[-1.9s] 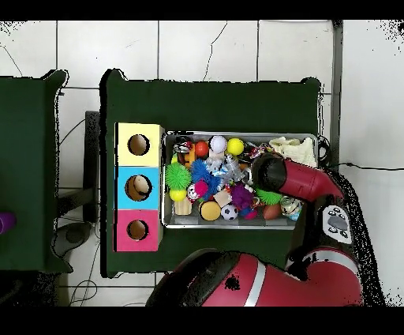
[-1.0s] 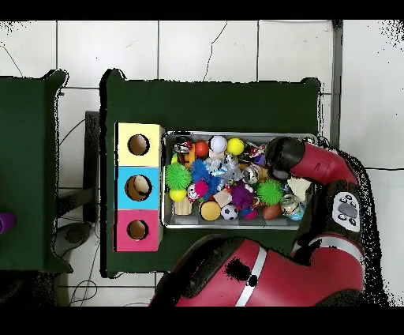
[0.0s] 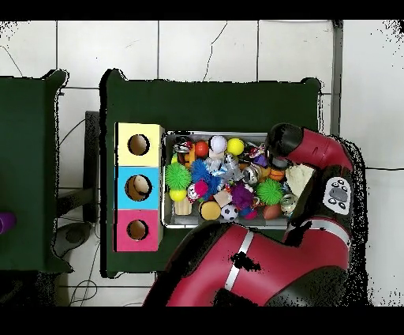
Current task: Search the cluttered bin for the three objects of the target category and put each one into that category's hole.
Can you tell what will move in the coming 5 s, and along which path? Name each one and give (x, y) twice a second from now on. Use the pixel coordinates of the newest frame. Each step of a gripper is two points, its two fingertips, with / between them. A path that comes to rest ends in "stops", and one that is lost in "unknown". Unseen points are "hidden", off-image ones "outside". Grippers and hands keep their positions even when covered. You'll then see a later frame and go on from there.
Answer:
gripper: (276, 158)/(287, 160) (275, 155)/(286, 158) (271, 151)/(282, 154) (271, 150)/(282, 153) (269, 147)/(281, 150) (268, 147)/(279, 149) (265, 145)/(277, 148) (264, 143)/(276, 146) (265, 141)/(277, 145) stops

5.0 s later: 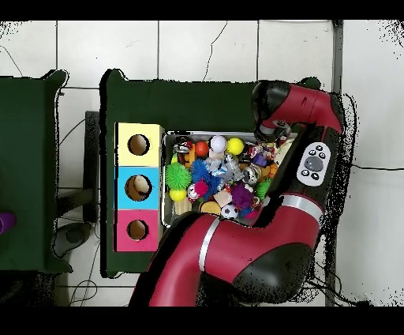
gripper: (268, 141)/(280, 145) (270, 141)/(281, 145) (269, 141)/(281, 145) (266, 143)/(278, 147) (265, 143)/(276, 148) (266, 142)/(273, 145) (268, 143)/(268, 143) (269, 142)/(269, 142) (286, 134)/(286, 134) (291, 119)/(291, 119) (283, 108)/(283, 108)

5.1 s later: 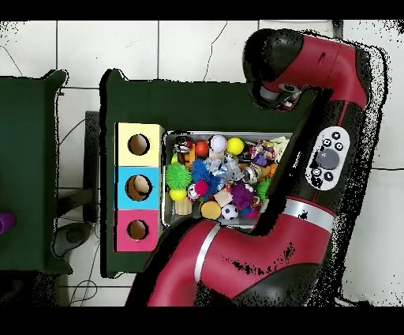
gripper: (276, 107)/(276, 107) (268, 106)/(268, 106) (270, 107)/(270, 107) (270, 110)/(270, 111) (261, 110)/(273, 115) (260, 109)/(272, 114) (250, 110)/(262, 114) (244, 117)/(256, 121) (251, 117)/(263, 122) (259, 117)/(271, 122) (263, 118)/(274, 124)

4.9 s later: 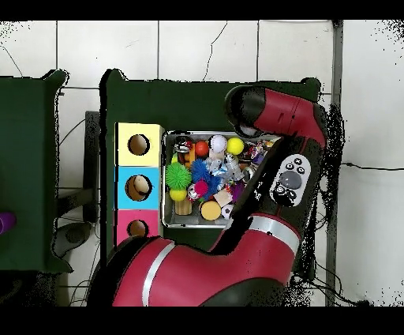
gripper: (262, 118)/(274, 123) (262, 123)/(273, 128) (255, 131)/(266, 136) (252, 137)/(263, 143) (261, 138)/(272, 144) (265, 145)/(276, 151) (265, 145)/(276, 151) (267, 139)/(277, 145) (265, 138)/(276, 144) (253, 141)/(264, 147) (247, 156)/(258, 162)

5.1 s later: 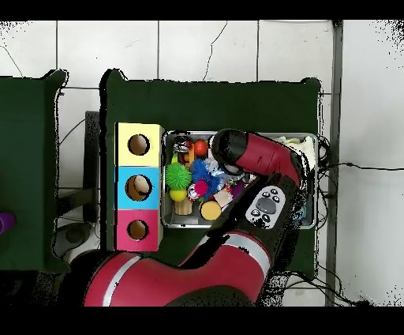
gripper: (248, 156)/(258, 162) (248, 168)/(258, 174) (255, 167)/(265, 173) (258, 159)/(268, 166) (257, 159)/(267, 165) (257, 160)/(267, 166) (258, 159)/(269, 164) (262, 158)/(273, 163) (267, 156)/(278, 159) (271, 155)/(282, 158) (269, 150)/(280, 153)

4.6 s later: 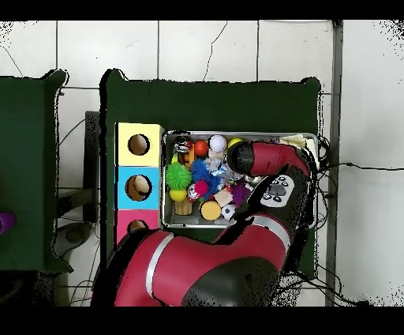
gripper: (270, 152)/(281, 155) (268, 150)/(279, 153) (265, 147)/(276, 150) (266, 146)/(277, 148) (268, 139)/(280, 142) (271, 125)/(284, 128) (272, 121)/(285, 124) (271, 120)/(283, 123) (269, 121)/(282, 124) (267, 130)/(279, 133) (265, 135)/(277, 139)

